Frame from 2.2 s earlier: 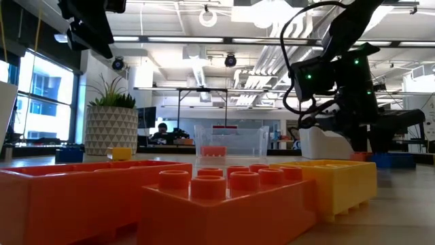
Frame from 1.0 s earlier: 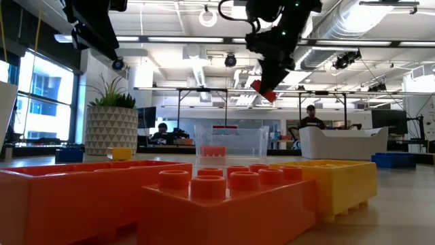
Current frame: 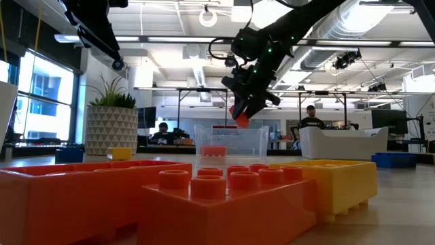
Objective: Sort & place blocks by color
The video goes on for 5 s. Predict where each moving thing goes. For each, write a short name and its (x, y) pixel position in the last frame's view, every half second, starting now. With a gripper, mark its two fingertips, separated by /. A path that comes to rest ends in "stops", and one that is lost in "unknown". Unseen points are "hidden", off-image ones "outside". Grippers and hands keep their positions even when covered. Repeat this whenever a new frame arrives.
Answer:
red brick: (239, 116) (240, 145) (241, 151) stops
yellow brick: (119, 154) (119, 154) (119, 154) (119, 153) (118, 152) (119, 151) (124, 152) (133, 148) (168, 122) (222, 69) (261, 23)
robot's left gripper: (119, 59)/(118, 52) (119, 60)/(118, 51) (113, 71)/(106, 66) (117, 99)/(95, 101) (129, 129)/(106, 135) (125, 149)/(101, 156) (128, 152)/(111, 158) (122, 155)/(117, 157) (167, 130)/(163, 130) (235, 74)/(233, 72) (264, 29)/(264, 26)
robot's right gripper: (234, 118)/(242, 120) (232, 114)/(242, 117) (223, 77)/(232, 82) (227, 51)/(236, 57) (235, 56)/(244, 61) (236, 56)/(244, 61) (237, 57)/(245, 61) (246, 55)/(252, 61) (258, 30)/(260, 39) outside/(266, 8) outside/(267, 6)

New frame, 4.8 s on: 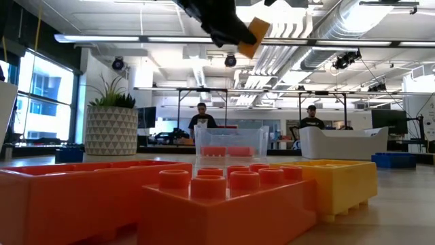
yellow brick: (254, 37) (266, 14) (268, 8) (284, 16) (296, 53) (322, 89) (347, 113) hidden hidden hidden hidden
robot's left gripper: (255, 45)/(255, 42) (270, 19)/(270, 15) (273, 13)/(274, 7) (267, 27)/(271, 18) (240, 61)/(243, 53) (218, 77)/(219, 74) (206, 71)/(206, 68) (193, 51)/(194, 47) (188, 48)/(189, 44) stops
robot's right gripper: outside/(267, 6) outside/(267, 6) outside/(268, 1) (285, 10)/(285, 13) (288, 49)/(290, 50) (319, 93)/(320, 91) (344, 114)/(346, 111) (355, 115)/(358, 110) (352, 103)/(355, 100) (343, 83)/(345, 85) (351, 79)/(344, 82)

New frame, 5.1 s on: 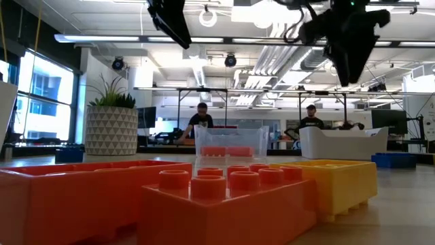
blue brick: (394, 161) (394, 161) (394, 161) (394, 161) (377, 150) (336, 125) (295, 100) (258, 53) (233, 17) (225, 4) (223, 1)
robot's left gripper: (188, 48)/(189, 44) (188, 48)/(189, 44) (188, 48)/(189, 44) (188, 48)/(189, 44) (188, 48)/(189, 44) (188, 46)/(188, 43) (176, 21)/(177, 15) (167, 8)/outside (186, 1)/outside outside (203, 3)/outside
robot's right gripper: (356, 86)/(348, 88) (398, 126)/(379, 125) (383, 138)/(364, 137) (396, 164)/(374, 159) (398, 168)/(387, 165) (356, 153)/(350, 151) (287, 101)/(285, 103) (242, 43)/(242, 47) outside/(224, 7) outside outside

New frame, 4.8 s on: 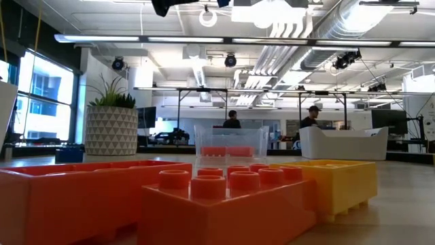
blue brick: (223, 1) hidden hidden hidden (181, 10) (102, 16) (24, 10) hidden hidden hidden hidden
robot's left gripper: outside (211, 0)/outside outside outside (193, 25)/(192, 18) (103, 45)/(94, 35) outside outside outside (73, 49)/(53, 27) (129, 59)/(128, 52)
robot's right gripper: outside outside outside outside outside outside/(224, 3) (225, 0)/(229, 15) (229, 7)/(233, 20) (247, 18)/(250, 30) (268, 29)/(271, 39) (302, 61)/(300, 70)

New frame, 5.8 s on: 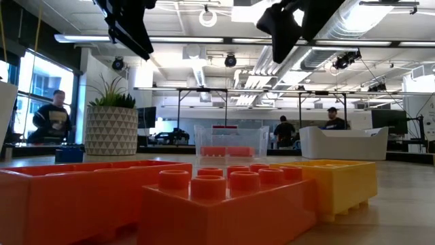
yellow brick: (324, 188) (324, 188) (324, 188) (324, 188) (305, 183) (295, 170) (286, 149) (290, 131) (304, 118) (337, 109) (350, 114)
robot's left gripper: (149, 59)/(152, 53) (154, 55)/(160, 45) (154, 55)/(161, 43) (155, 62)/(163, 52) (155, 68)/(164, 58) (155, 69)/(162, 59) (159, 67)/(164, 58) (161, 65)/(163, 59) (162, 65)/(162, 59) (163, 64)/(164, 61) (170, 61)/(174, 58)
robot's right gripper: (305, 40)/(279, 61) (326, 55)/(276, 72) (359, 100)/(288, 108) (381, 167)/(290, 160) (346, 206)/(302, 196) (335, 184)/(313, 180) (297, 149)/(292, 147) (305, 138)/(304, 132) (318, 119)/(319, 113) (349, 111)/(352, 106) (356, 120)/(361, 116)

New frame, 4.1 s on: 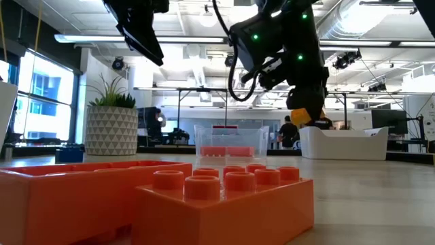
yellow brick: (307, 115) (345, 108) (351, 116) (361, 137) hidden hidden hidden hidden hidden hidden hidden
robot's left gripper: (162, 65)/(162, 59) (164, 64)/(166, 60) (171, 61)/(175, 57) (172, 58)/(175, 47) (167, 46)/(167, 32) (145, 60)/(146, 52) (138, 63)/(142, 53) stops
robot's right gripper: (317, 117)/(318, 111) (352, 113)/(355, 108) (352, 122)/(358, 118) (343, 126)/(356, 121) (310, 97)/(325, 96) (285, 73)/(299, 81) (330, 56)/(344, 68) (424, 56)/outside outside outside outside

